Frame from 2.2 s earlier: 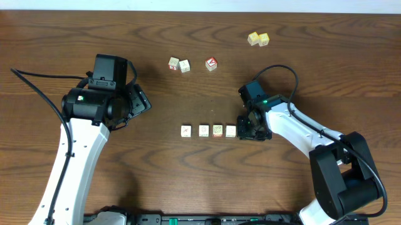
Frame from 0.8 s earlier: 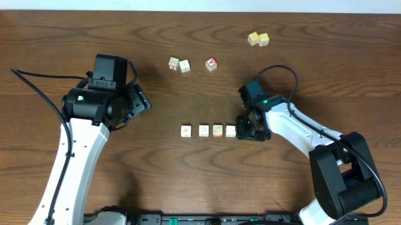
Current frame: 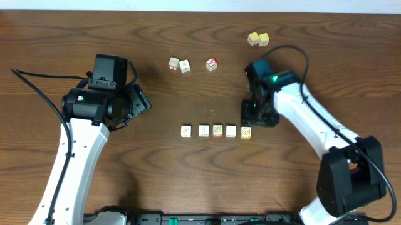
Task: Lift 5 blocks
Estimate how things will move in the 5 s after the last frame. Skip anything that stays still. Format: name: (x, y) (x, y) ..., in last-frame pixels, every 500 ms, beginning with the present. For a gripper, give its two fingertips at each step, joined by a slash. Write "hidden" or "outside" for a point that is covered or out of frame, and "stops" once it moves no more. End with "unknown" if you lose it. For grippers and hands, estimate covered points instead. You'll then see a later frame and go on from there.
robot's left gripper: (116, 115)/(140, 102) (116, 115)/(140, 102) (116, 115)/(140, 102) (115, 115)/(140, 102) (108, 112)/(134, 100) (115, 112)/(136, 102) (142, 123)/(143, 122) (156, 132)/(157, 131) (166, 135)/(167, 135) (173, 129)/(174, 129) (178, 131)/(179, 131)
robot's right gripper: (243, 122)/(259, 123) (290, 87)/(323, 98) (303, 84)/(335, 99) (299, 101)/(327, 113) (297, 127)/(299, 128) (282, 130)/(282, 130) (270, 129)/(270, 129) (269, 136)/(269, 136) (267, 136)/(267, 136) (265, 137)/(265, 137) (260, 136)/(260, 136)

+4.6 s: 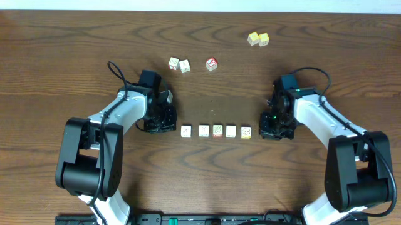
robot's left gripper: (174, 129)/(174, 129) (178, 131)/(179, 131) (178, 131)/(179, 131) (178, 131)/(179, 131) (181, 133)/(182, 132) (181, 132)/(182, 132) (182, 131)/(182, 130) (182, 130)/(183, 129) (186, 129)/(187, 129) stops
robot's right gripper: (263, 137)/(263, 137) (260, 135)/(260, 135) (260, 134)/(260, 134) (257, 134)/(257, 134) (253, 134)/(253, 134) (253, 133)/(253, 133) (253, 133)/(253, 133) (252, 132)/(252, 132) stops

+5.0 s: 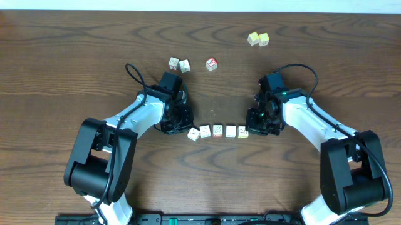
white wooden block: (231, 131) (227, 131) (225, 131) stops
wooden block with yellow side: (243, 132) (237, 132) (234, 131) stops
robot's left gripper: (189, 129)/(190, 128) (189, 127)/(190, 127) (189, 127)/(190, 126) (190, 125)/(191, 125) (167, 127)/(168, 126) (165, 141)/(166, 141) (185, 142)/(186, 141) (187, 136)/(187, 136) (177, 131)/(178, 131) (184, 114)/(184, 114) (190, 125)/(191, 125)
robot's right gripper: (249, 131)/(249, 131) (241, 131)/(241, 131) (240, 129)/(240, 129) (237, 130)/(237, 130) (239, 130)/(239, 130) stops

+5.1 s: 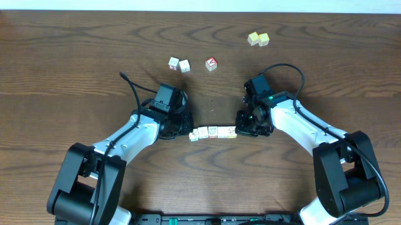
white wooden block: (194, 134) (193, 139) (199, 142) (199, 142) hidden hidden hidden hidden hidden hidden hidden
robot's left gripper: (190, 127)/(191, 127) (184, 139)/(185, 139) (190, 145)/(190, 144) (189, 153)/(190, 152) (212, 159)/(213, 159) (204, 145)/(205, 145) (199, 143)/(200, 142) (192, 135)/(192, 135) (173, 134)/(174, 134) (180, 142)/(181, 142) (180, 138)/(181, 138)

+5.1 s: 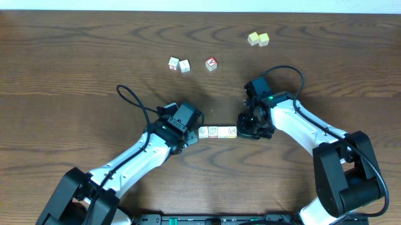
robot's left gripper: (181, 137)/(182, 136) (184, 138)/(185, 138) (175, 124)/(175, 124) (180, 116)/(181, 115) (183, 121)/(184, 121) (184, 122)/(185, 122) (186, 125)/(187, 125) (189, 127)/(190, 126) (173, 135)/(174, 135) (183, 141)/(183, 140) (186, 137)/(186, 136)

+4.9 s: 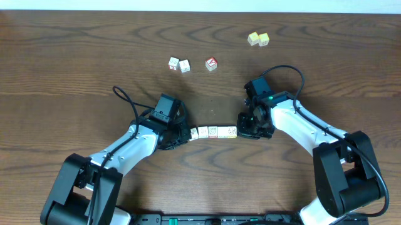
robot's left gripper: (185, 137)/(186, 136) (186, 135)/(187, 135) (186, 134)/(187, 134) (187, 133)/(188, 133) (188, 129)/(189, 129) (184, 128)/(185, 128) (172, 132)/(173, 132) (166, 131)/(167, 130) (178, 130)/(179, 130) (182, 132)/(182, 132) (183, 132)/(184, 132)
robot's right gripper: (243, 135)/(243, 135) (243, 135)/(243, 135) (242, 133)/(242, 133) (241, 132)/(241, 132) (240, 132)/(240, 132) (244, 133)/(244, 133) (249, 132)/(249, 132) (252, 130)/(252, 130) (248, 132)/(248, 132) (248, 133)/(248, 133) (245, 135)/(245, 135)

